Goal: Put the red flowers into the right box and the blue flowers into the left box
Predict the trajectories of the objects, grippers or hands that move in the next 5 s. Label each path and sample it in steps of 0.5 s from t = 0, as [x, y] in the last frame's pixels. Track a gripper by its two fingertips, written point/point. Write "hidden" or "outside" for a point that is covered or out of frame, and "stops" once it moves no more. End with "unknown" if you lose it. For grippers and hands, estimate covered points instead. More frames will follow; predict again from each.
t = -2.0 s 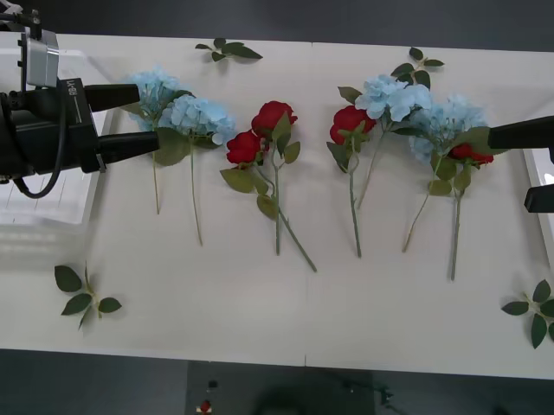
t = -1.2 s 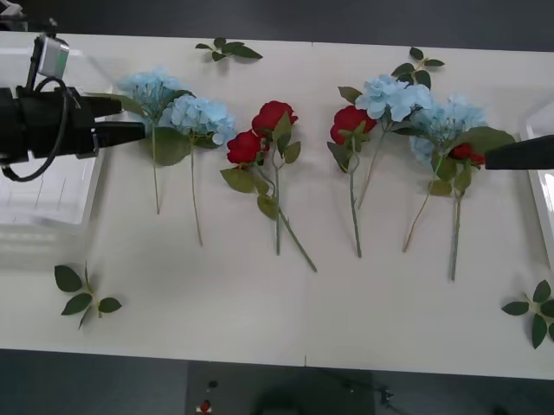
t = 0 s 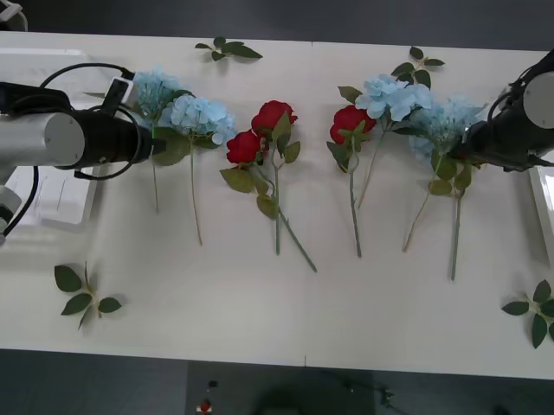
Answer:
blue hydrangea with pointed leaf: [152, 117] [152, 117] [159, 100] [127, 81] [39, 58] [65, 69] [120, 89] [175, 109] stops
blue hydrangea with round leaf: [192, 143] [192, 143] [197, 136] [163, 131] [72, 129] [88, 137] [132, 148] [175, 159] stops
blue hydrangea with long leaves: [442, 146] [442, 146] [441, 146] [445, 145] [456, 142] [462, 137] [467, 131] [472, 126] [468, 131] [464, 137] [461, 141]
red rose: [460, 186] [460, 186] [456, 185] [459, 184] [473, 180] [482, 175] [488, 168] [495, 162] [488, 165] [481, 169] [475, 172]
robot's left gripper: [164, 144]/[126, 129] [171, 147]/[138, 137] [163, 157]/[158, 155] [137, 86]/[136, 86] [13, 98]/[13, 98] [124, 93]/[124, 93] [158, 88]/[135, 79] [132, 87]/[80, 69] [152, 130]/[109, 111] [173, 138]/[139, 120] [171, 140]/[145, 126]
robot's right gripper: [457, 154]/[503, 167] [474, 165]/[522, 176] [449, 174]/[491, 187] [458, 172]/[476, 178] [471, 175]/[471, 175] outside outside [496, 145]/[500, 146] [470, 141]/[511, 149] [508, 164]/outside [487, 163]/[530, 172]

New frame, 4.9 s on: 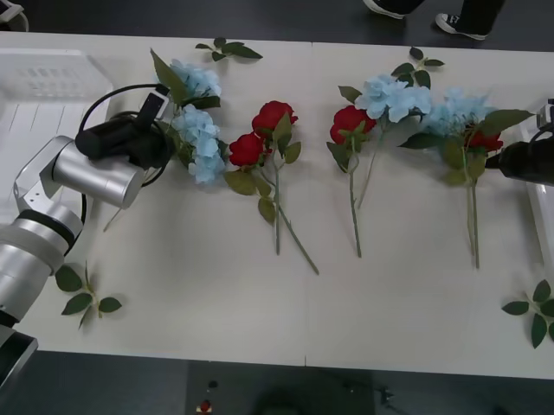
blue hydrangea with pointed leaf: [175, 109] [169, 104] [163, 99] [156, 108] [148, 126] [140, 145] [124, 120] [107, 84] [84, 73] [53, 98] [23, 124]
blue hydrangea with long leaves: [461, 141] [457, 141] [453, 141] [459, 141] [470, 141] [482, 141] stops
robot's left gripper: [169, 139]/[144, 125] [174, 153]/[164, 146] [164, 139]/[164, 139] [112, 160]/[112, 159] [120, 177]/[91, 167] [137, 154]/[100, 141] [141, 171]/[124, 163] [128, 148]/[127, 147] [28, 81]/[28, 80] outside [82, 144]/[32, 123]
robot's right gripper: [491, 165]/[536, 173] [477, 161]/[520, 170] [454, 158]/[493, 168] [466, 164]/[474, 166] [485, 151]/[485, 152] outside outside outside outside outside [464, 149]/[505, 152]

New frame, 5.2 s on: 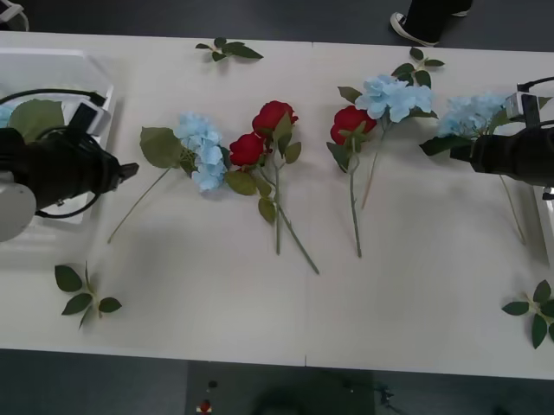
blue hydrangea with round leaf: [179, 162] [179, 162] [176, 145] [171, 118] [61, 47] hidden hidden [31, 157] stops
blue hydrangea with long leaves: [484, 141] [484, 141] [481, 140] [476, 137] [486, 109] [482, 78] [397, 67] [333, 55] [299, 41] [295, 42] [291, 43]
robot's left gripper: [137, 168]/[95, 143] [183, 180]/[148, 155] [178, 182]/[165, 172] [157, 135]/[156, 135] [19, 70]/[19, 70] outside [48, 135]/outside [175, 154]/[147, 130] [249, 215]/[238, 191] [314, 203]/[299, 178] [330, 168]/[318, 156]
robot's right gripper: [455, 153]/[494, 157] [473, 152]/[515, 157] [451, 153]/[490, 156] [465, 152]/[468, 152] [491, 117]/[492, 117] [465, 103]/[465, 102] [388, 79]/[388, 79] [303, 80]/[303, 80] [284, 62]/[284, 62] [281, 66]/[281, 65] [277, 64]/[278, 63]

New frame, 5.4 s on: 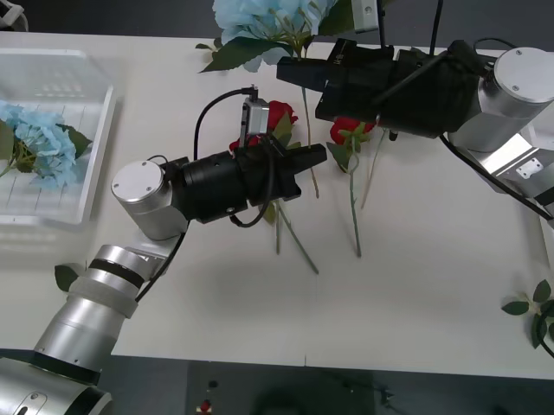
blue hydrangea with long leaves: [288, 43] [200, 35] [111, 26] [45, 7] hidden [4, 99] stops
robot's left gripper: [325, 150]/[325, 150] [313, 146]/[313, 146] [194, 110]/[194, 110] [63, 88]/[63, 88] outside outside [14, 118]/outside [111, 91]/[80, 84] [195, 126]/[154, 117] [249, 159]/[206, 142] [276, 197]/[235, 185]
robot's right gripper: [277, 64]/[278, 63] [273, 70]/[282, 59] [267, 76]/[287, 54] [330, 93]/[349, 88] [368, 105]/[395, 132] [387, 106]/[420, 133] [369, 117]/[404, 140] [365, 125]/[402, 145] [365, 127]/[402, 145] [378, 142]/[414, 156] [391, 146]/[392, 147]

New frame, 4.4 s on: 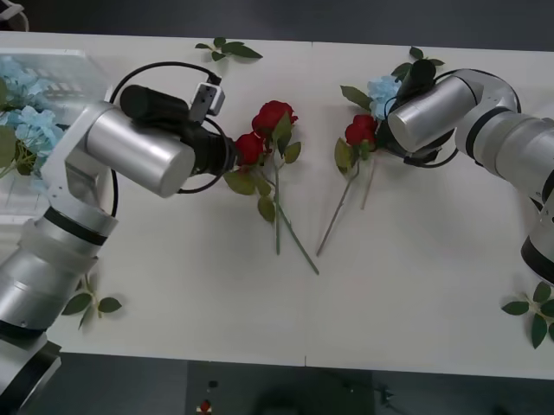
red rose: [353, 162] [354, 162] [350, 160] [339, 156] stops
blue hydrangea with large petals: [391, 119] [390, 121] [394, 111] [395, 81] [397, 68] [375, 60] [359, 66] [351, 69] [326, 80] [319, 80] [316, 86]
robot's left gripper: [239, 155]/[196, 141] [276, 191]/[235, 179] [278, 195]/[240, 184] [286, 179]/[248, 168] [284, 167]/[245, 156] [223, 151]/[184, 141] [195, 170]/[182, 153] [287, 173]/[281, 160] [338, 172]/[326, 161] [360, 166]/[351, 161] [346, 158]/[346, 158]
robot's right gripper: [379, 142]/[418, 157] [388, 145]/[396, 148] [378, 135]/[379, 135] [395, 100]/[395, 100] [394, 96]/[394, 96] [368, 89]/[368, 89] [350, 102]/[350, 102] [339, 106]/[339, 106] [316, 117]/[316, 117] [309, 117]/[309, 117] [309, 117]/[309, 117]

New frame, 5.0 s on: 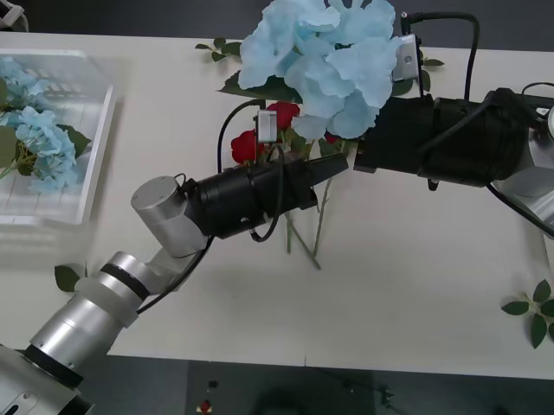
red rose: [339, 156] [339, 156] [339, 156] [339, 156] [339, 156] [340, 157] [349, 154] [381, 130] [401, 115] hidden hidden
blue hydrangea with large petals: [316, 86] [228, 61] [140, 35] [32, 27] hidden hidden [4, 97] hidden hidden hidden [4, 97]
robot's left gripper: [346, 158]/[346, 158] [300, 139]/[300, 139] [159, 104]/[159, 103] [21, 86]/[21, 86] outside outside outside [173, 108]/[141, 80] [230, 166]/[203, 134] [249, 200]/[223, 174] [273, 184]/[243, 169]
robot's right gripper: [309, 117]/[309, 117] [302, 126]/[314, 108] [301, 128]/[326, 135] [324, 116]/[361, 144] [331, 127]/[367, 153] [323, 144]/[358, 167] [333, 155]/[346, 163] [346, 151]/[346, 151] [478, 96]/[479, 96] outside outside

